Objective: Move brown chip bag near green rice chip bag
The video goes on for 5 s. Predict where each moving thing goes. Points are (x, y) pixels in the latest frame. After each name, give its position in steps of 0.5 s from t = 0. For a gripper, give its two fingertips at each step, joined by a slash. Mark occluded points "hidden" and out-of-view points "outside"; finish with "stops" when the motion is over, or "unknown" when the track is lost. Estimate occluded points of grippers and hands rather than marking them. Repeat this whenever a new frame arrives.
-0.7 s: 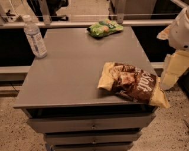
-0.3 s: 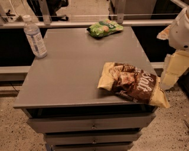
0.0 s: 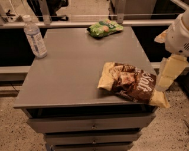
brown chip bag: (135, 84) (135, 84) (135, 84) (135, 84) (134, 85) (140, 77) (154, 62) (151, 58) (145, 48) (138, 38) (133, 34)
robot gripper: (160, 89)/(155, 40) (149, 93)/(148, 48) (141, 97)/(143, 56) (135, 99)/(139, 63) (130, 93)/(134, 71) (137, 79)/(140, 70) (154, 60)/(157, 53) (151, 55)/(154, 49) (145, 46)/(147, 41) (137, 37)/(139, 32) (132, 33)/(133, 29)

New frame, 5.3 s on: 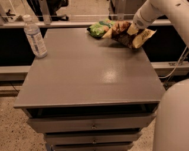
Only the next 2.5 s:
brown chip bag: (129, 34) (127, 36) (126, 37) stops
robot gripper: (128, 33)/(130, 29) (125, 35)/(126, 31) (123, 37)/(125, 32) (118, 42)/(124, 28) (124, 42)/(135, 22) (136, 40)/(152, 13)

